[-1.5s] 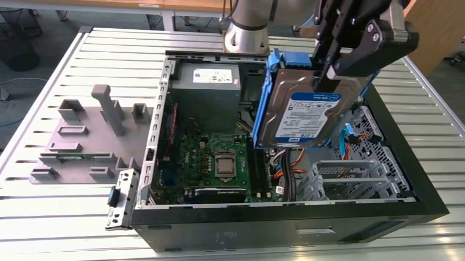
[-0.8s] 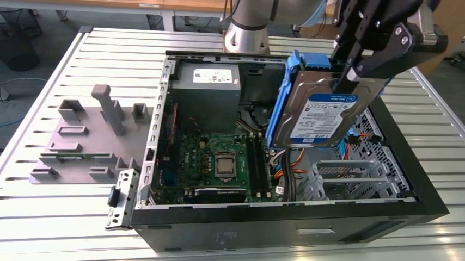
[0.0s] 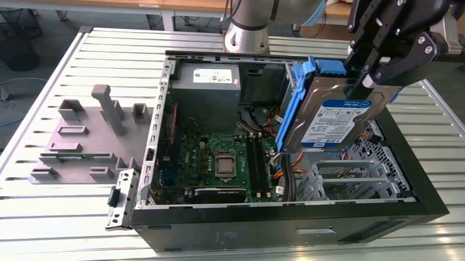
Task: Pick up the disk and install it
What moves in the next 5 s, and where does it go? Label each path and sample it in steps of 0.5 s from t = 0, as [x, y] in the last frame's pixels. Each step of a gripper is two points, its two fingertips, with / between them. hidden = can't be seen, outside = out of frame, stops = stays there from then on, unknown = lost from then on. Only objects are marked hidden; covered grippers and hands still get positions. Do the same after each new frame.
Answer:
hard disk in blue caddy: [339, 110] [347, 115] [356, 119] [364, 123] [370, 127] [376, 130] [382, 133] [385, 135] [385, 136] [383, 139] [382, 140]
black robot gripper: [355, 99]/[349, 88] [366, 104]/[359, 93] [377, 109]/[370, 98] [388, 115]/[380, 103] [397, 119]/[388, 107] [404, 123]/[396, 111] [412, 127]/[403, 115] [417, 129]/[407, 117] [417, 130]/[408, 118] [413, 134]/[404, 121] [411, 135]/[403, 122]

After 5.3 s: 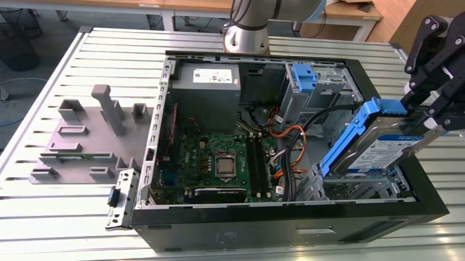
hard disk in blue caddy: [381, 140] [381, 139] [381, 139] [380, 138] [380, 139] [380, 139] [379, 141] [377, 142] [374, 145] [371, 149] [368, 152]
black robot gripper: [411, 135]/[402, 122] [410, 134]/[401, 122] [409, 134]/[401, 121] [409, 134]/[400, 121] [408, 134]/[399, 121] [408, 134]/[399, 122] [406, 136]/[397, 123] [403, 138]/[395, 125] [399, 141]/[391, 129] [394, 146]/[386, 133] [390, 149]/[382, 137]

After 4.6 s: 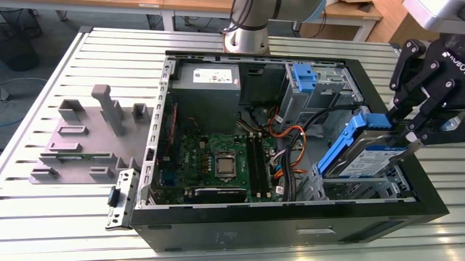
hard disk in blue caddy: [371, 149] [368, 152] [365, 155] [362, 158] [360, 161] [358, 164] [355, 166] stops
black robot gripper: [393, 146]/[385, 134] [389, 150]/[381, 138] [385, 154]/[377, 142] [381, 157]/[374, 146] [377, 161]/[371, 149] [373, 164]/[368, 153] [370, 168]/[364, 156] [368, 170]/[363, 158] stops

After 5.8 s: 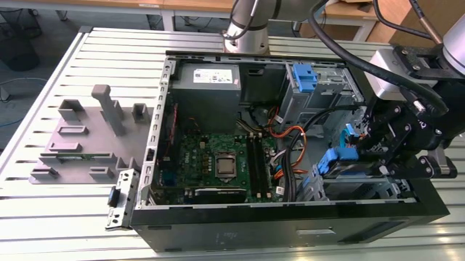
hard disk in blue caddy: [350, 172] [343, 180] stops
black robot gripper: [370, 174]/[358, 150] [369, 175]/[356, 146] [368, 173]/[354, 145] [366, 171]/[352, 144] [364, 169]/[351, 142] [363, 169]/[351, 142] [363, 168]/[351, 142] [362, 167]/[351, 142] stops

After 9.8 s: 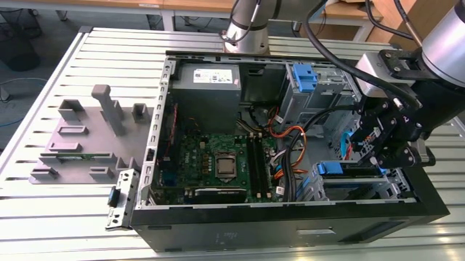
blue SATA cable: [346, 139] [347, 141] [348, 143] [349, 144] [350, 147] [351, 149] stops
black robot gripper: [360, 165]/[351, 141] [359, 162]/[351, 143] [357, 160]/[352, 147] [356, 157]/[354, 151] [357, 163]/[354, 156] [357, 166]/[355, 160] [357, 167]/[355, 161] stops

